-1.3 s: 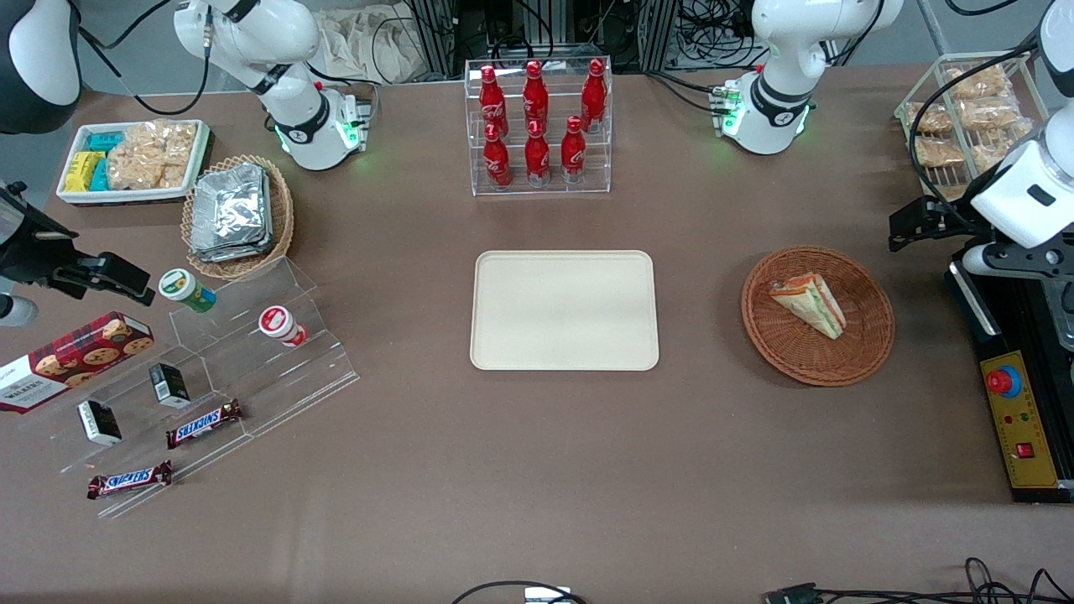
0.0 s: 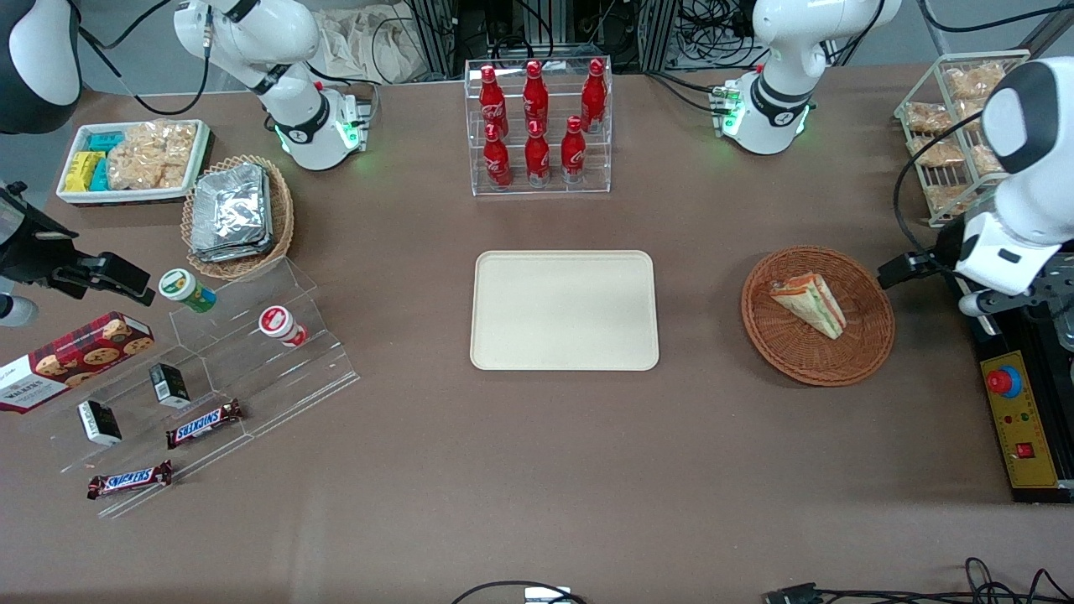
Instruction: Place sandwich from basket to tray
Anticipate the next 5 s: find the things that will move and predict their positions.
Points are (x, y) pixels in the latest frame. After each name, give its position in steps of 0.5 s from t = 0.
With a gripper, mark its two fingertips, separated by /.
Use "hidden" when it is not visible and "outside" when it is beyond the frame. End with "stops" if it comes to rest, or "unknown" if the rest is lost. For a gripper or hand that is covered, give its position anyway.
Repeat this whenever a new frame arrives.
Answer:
wrapped triangular sandwich: (811, 304) (811, 304) (811, 304) (811, 304) (811, 304) (811, 304) (812, 302) (814, 300) (782, 296) (702, 291) (664, 300)
gripper: (883, 283)/(937, 269) (844, 293)/(883, 267) (818, 299)/(850, 271) (806, 303)/(836, 277) (797, 308)/(826, 282) (797, 307)/(819, 288) (805, 301)/(814, 293) (820, 278)/(834, 275) (774, 279)/(788, 280) (699, 267)/(712, 270) (646, 277)/(659, 279)

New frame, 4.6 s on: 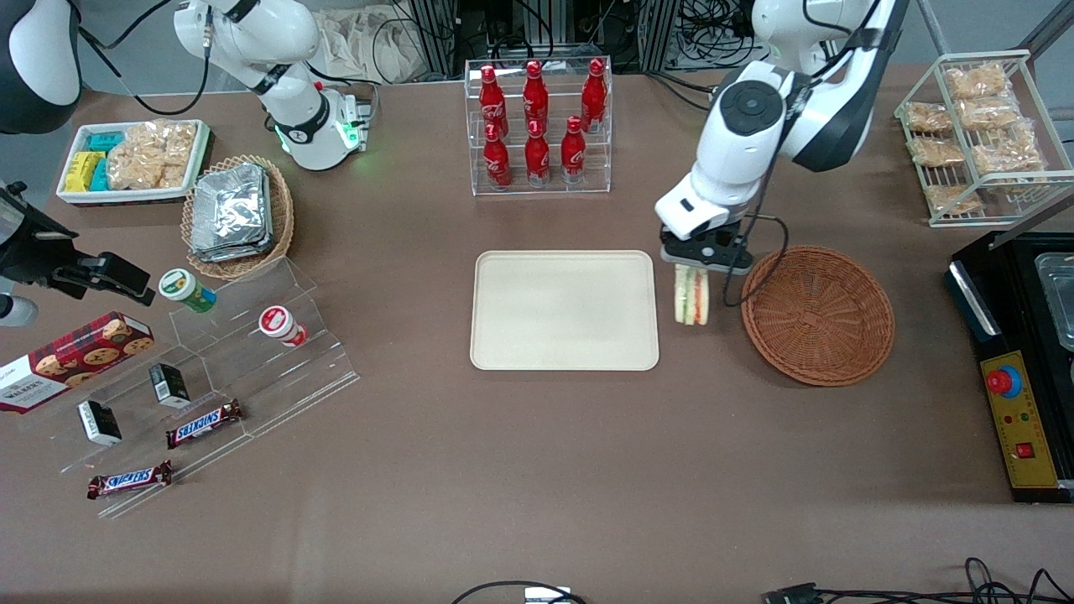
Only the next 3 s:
wrapped triangular sandwich: (690, 290) (659, 302) (631, 309) (617, 305) stops
gripper: (685, 267)/(699, 270) (642, 279)/(655, 281) (624, 287)/(636, 288) (612, 289)/(624, 291) (602, 288)/(631, 293) (611, 313)/(658, 313) (679, 348)/(730, 334)

